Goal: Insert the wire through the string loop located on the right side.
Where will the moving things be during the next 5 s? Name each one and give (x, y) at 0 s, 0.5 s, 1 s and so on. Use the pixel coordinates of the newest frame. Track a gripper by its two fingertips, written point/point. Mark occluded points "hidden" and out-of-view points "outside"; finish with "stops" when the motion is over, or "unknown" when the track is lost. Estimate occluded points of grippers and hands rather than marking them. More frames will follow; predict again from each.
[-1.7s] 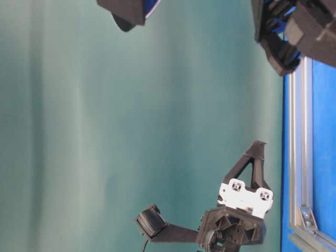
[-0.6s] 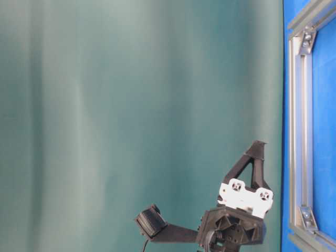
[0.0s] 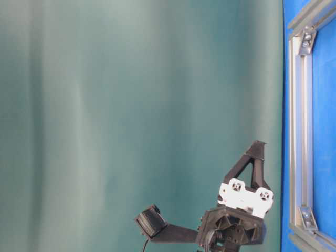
left gripper: (262, 142)/(259, 141) (262, 142)/(259, 141) (262, 142)/(259, 141) (262, 142)/(259, 141) (262, 142)/(259, 141) (262, 142)/(259, 141) (262, 142)/(259, 141) (262, 142)/(259, 141) (263, 141)/(260, 140) (270, 138)/(266, 136) (292, 129)/(287, 127)

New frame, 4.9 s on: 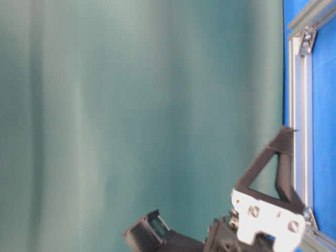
left gripper: (292, 129)/(287, 127) outside (317, 57)/(311, 55) outside outside outside outside outside outside outside outside

